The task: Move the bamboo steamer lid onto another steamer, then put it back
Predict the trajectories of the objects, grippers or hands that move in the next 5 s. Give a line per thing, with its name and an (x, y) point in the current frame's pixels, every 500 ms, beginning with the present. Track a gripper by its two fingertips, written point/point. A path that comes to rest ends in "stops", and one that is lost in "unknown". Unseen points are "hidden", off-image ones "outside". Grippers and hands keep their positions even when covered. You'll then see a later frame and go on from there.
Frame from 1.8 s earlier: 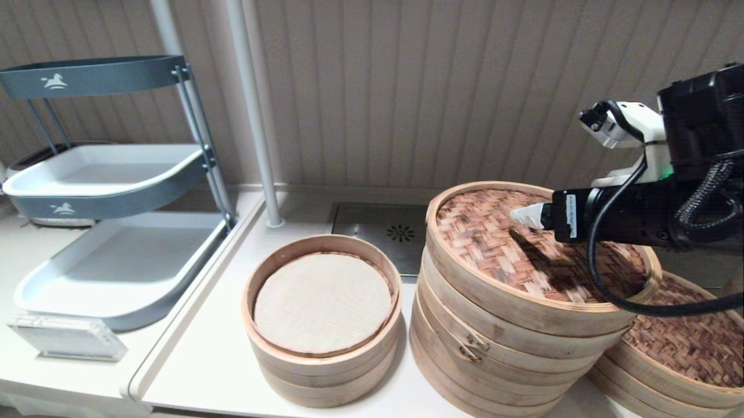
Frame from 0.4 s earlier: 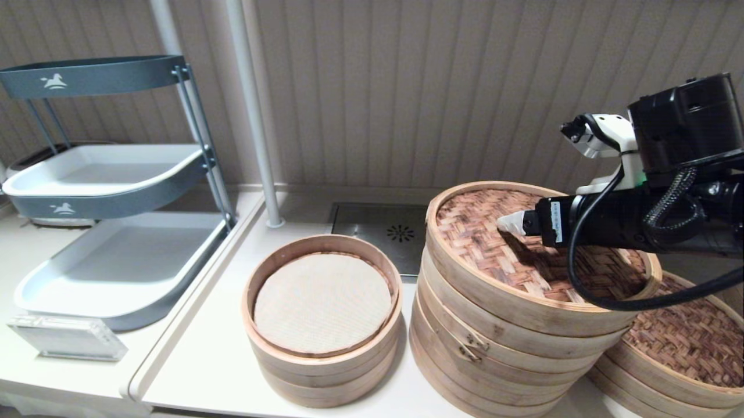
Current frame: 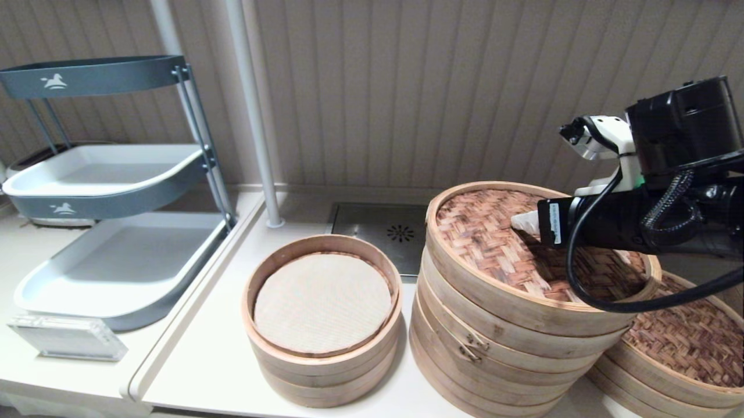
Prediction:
woven bamboo steamer lid: (542, 255) (542, 255) (543, 251) (548, 246) (563, 240) (591, 236) (649, 241) (695, 253) (715, 269) (735, 285) (732, 295)
robot's right gripper: (512, 223)/(548, 218) (523, 217)/(527, 216) (526, 210)/(530, 210) (534, 201)/(538, 201) (547, 194)/(551, 194) (577, 191)/(581, 190) (638, 193)/(643, 193) (710, 202)/(715, 202) outside outside (727, 260)/(732, 261)

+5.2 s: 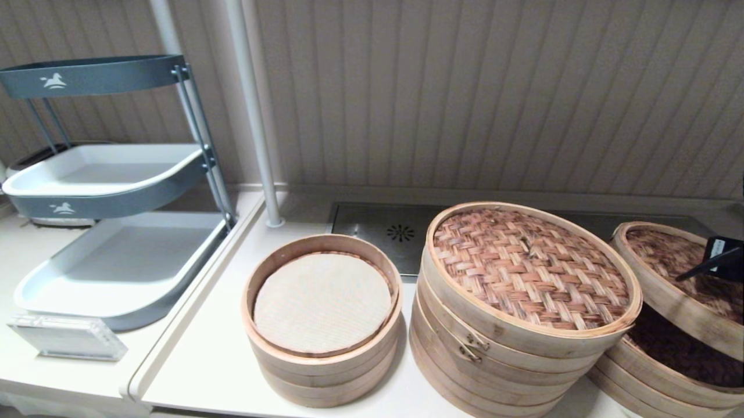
woven bamboo steamer lid: (729, 298) (718, 306) (713, 307) (705, 312) (698, 316) (692, 318) stops
robot's right gripper: (720, 262)/(725, 263) (708, 273)/(712, 274) (700, 272)/(704, 273) (694, 279)/(698, 280) (688, 287)/(692, 288) (677, 287)/(682, 288) (679, 288)/(683, 289) (681, 289)/(685, 289) (682, 288)/(686, 289) (661, 275)/(709, 285) (666, 260)/(739, 275)

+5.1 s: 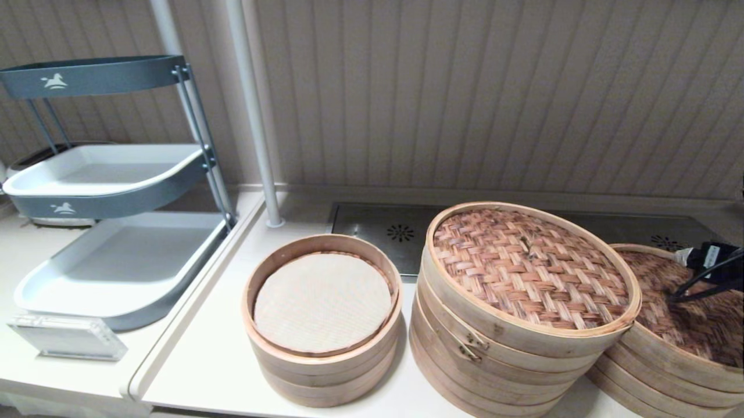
robot's right gripper: (674, 256)/outside outside outside outside outside outside outside outside stops

